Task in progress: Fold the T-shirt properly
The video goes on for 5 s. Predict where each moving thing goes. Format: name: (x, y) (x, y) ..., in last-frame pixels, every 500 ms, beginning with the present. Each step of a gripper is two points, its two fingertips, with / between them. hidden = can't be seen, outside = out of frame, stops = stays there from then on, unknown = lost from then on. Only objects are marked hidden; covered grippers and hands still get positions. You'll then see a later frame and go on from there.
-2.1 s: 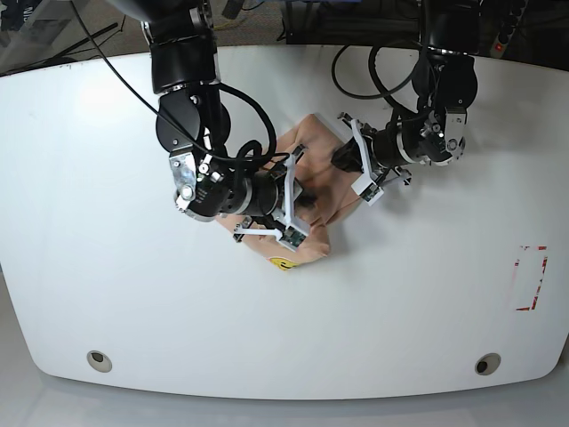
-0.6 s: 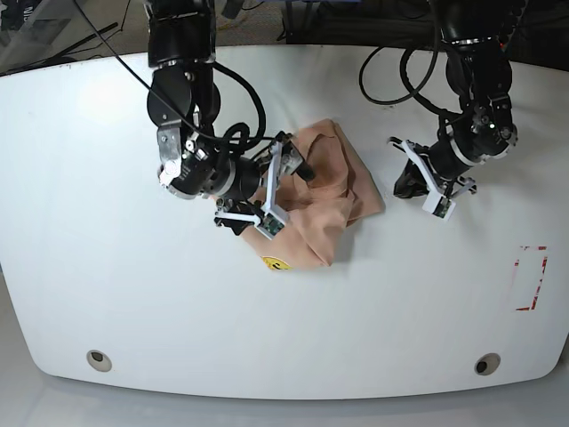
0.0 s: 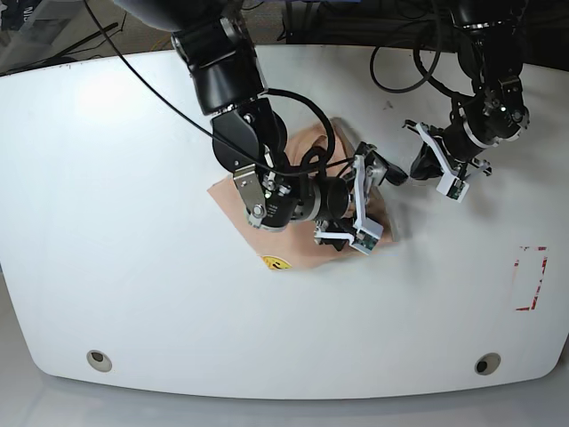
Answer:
peach T-shirt with yellow emoji: (305, 197) (305, 197) (305, 197) (305, 197) (329, 195) (352, 192) (352, 192) (340, 202) (329, 205) (354, 193) (398, 174)
robot's left gripper: (415, 182)/(415, 182) (396, 186)/(395, 186) (324, 180)/(324, 180) (347, 197)/(347, 197) (394, 202)/(394, 202) (430, 189)/(430, 189) (417, 176)/(416, 176) (423, 173)/(423, 173) (424, 176)/(423, 176) (426, 198)/(426, 197) (430, 213)/(430, 213)
robot's right gripper: (396, 186)/(369, 221) (377, 216)/(351, 251) (245, 269)/(235, 275) (217, 211)/(208, 217) (300, 144)/(292, 154) (262, 173)/(254, 183) (303, 204)/(294, 214) (286, 219)/(278, 226) (244, 245)/(235, 251) (267, 206)/(258, 214) (348, 110)/(342, 122)

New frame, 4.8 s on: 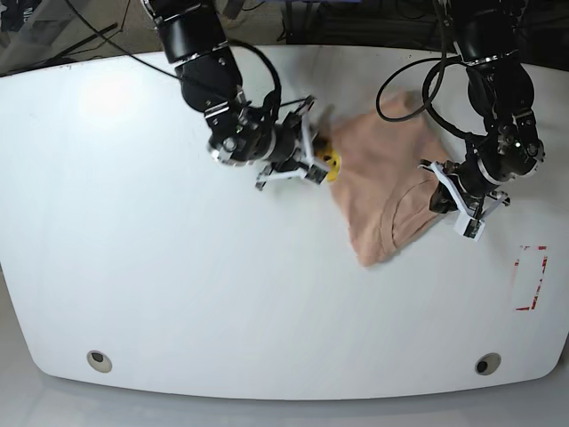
peach T-shirt with yellow emoji: (391, 176) (409, 170) (420, 170) (502, 173) (529, 165) (557, 157) stops
robot's left gripper: (434, 215)/(434, 215) (418, 201)/(416, 200) (422, 176)/(403, 172) (505, 171)/(488, 167) (565, 166)/(549, 161) (567, 198)/(550, 195) (489, 213)/(467, 211) (453, 160)/(430, 156) (438, 83)/(425, 80) (428, 17)/(424, 16) outside
robot's right gripper: (313, 149)/(306, 160) (339, 126)/(332, 138) (308, 152)/(299, 162) (295, 162)/(286, 171) (294, 157)/(285, 167) (285, 173)/(276, 183) (267, 220)/(256, 230) (207, 188)/(196, 196) (177, 118)/(165, 124) (178, 19)/(166, 24) outside

